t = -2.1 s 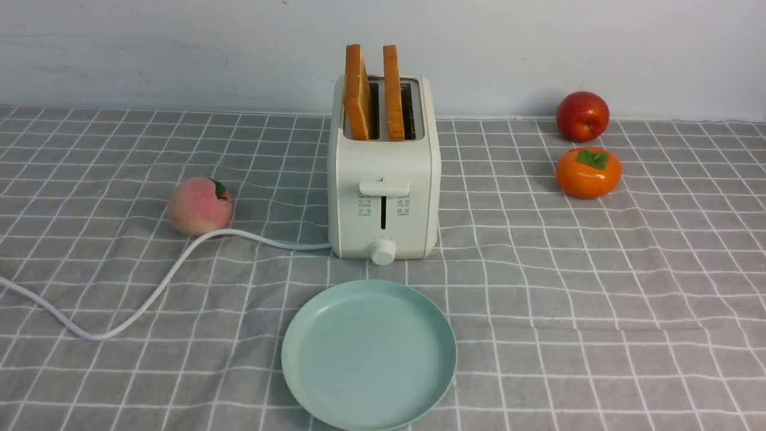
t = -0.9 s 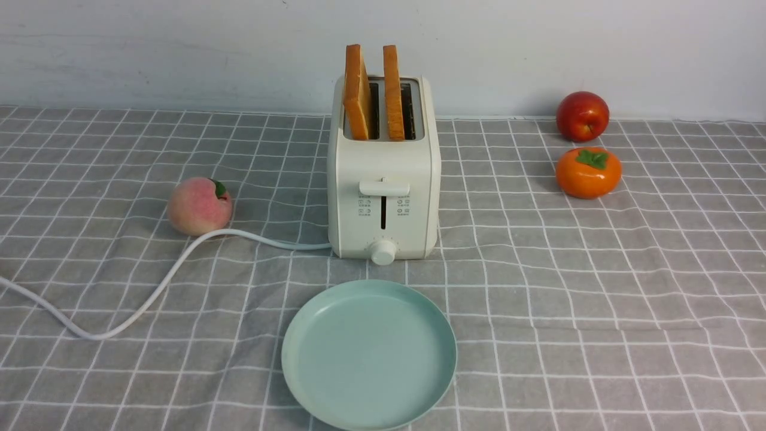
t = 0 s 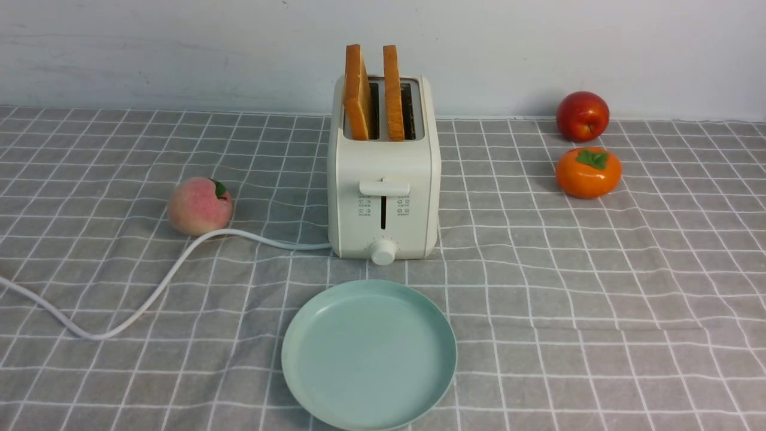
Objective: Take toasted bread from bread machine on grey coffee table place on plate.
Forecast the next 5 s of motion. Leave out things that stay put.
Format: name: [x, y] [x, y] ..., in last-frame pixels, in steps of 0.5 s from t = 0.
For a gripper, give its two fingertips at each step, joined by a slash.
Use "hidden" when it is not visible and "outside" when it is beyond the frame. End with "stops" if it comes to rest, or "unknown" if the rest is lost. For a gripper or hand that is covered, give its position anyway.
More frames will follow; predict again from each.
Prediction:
toasted bread slice: [357, 95] [357, 95] [357, 95] [357, 95] [357, 95] [357, 95] [353, 87] [354, 133] [366, 249] [370, 322] [366, 345]
robot's left gripper: outside outside outside outside [260, 131]/[260, 131] [343, 79]/[351, 79] [333, 96]/[371, 96] outside [285, 101]/[298, 100] [375, 307]/[384, 305] [316, 317]/[346, 319]

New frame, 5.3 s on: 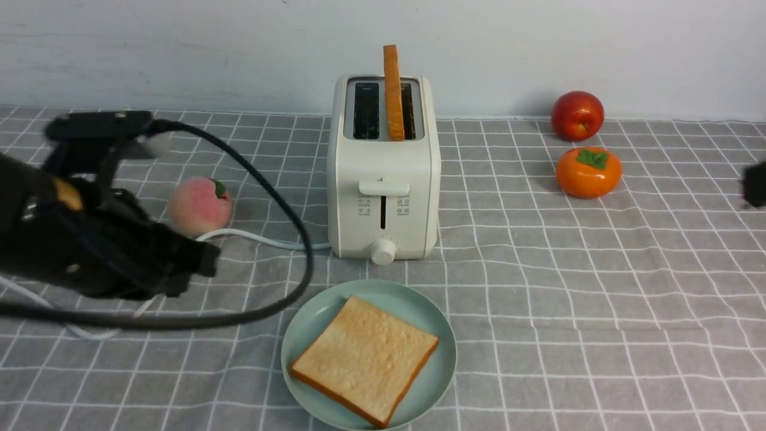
toasted bread slice: [393, 95] [393, 95] [402, 95] [486, 6] [474, 192] [362, 318] [384, 349] stops
robot's left gripper: [198, 278]/[199, 278] [21, 358]/[21, 358] [8, 424]/[8, 424] [9, 429]/[9, 429] outside outside outside outside [11, 418]/[11, 418] [12, 418]/[12, 418] outside
robot's right gripper: [760, 191]/outside [475, 83]/[499, 81] [375, 111]/[413, 101] outside [480, 191]/[490, 187] [365, 304]/[375, 306] [412, 285]/[451, 284] outside outside outside outside

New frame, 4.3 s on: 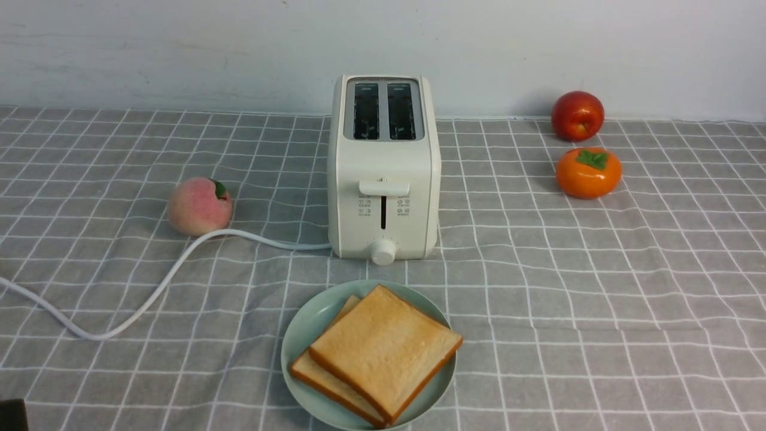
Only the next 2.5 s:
robot's left gripper: [11, 418]/[11, 418] outside/[1, 399] outside stops

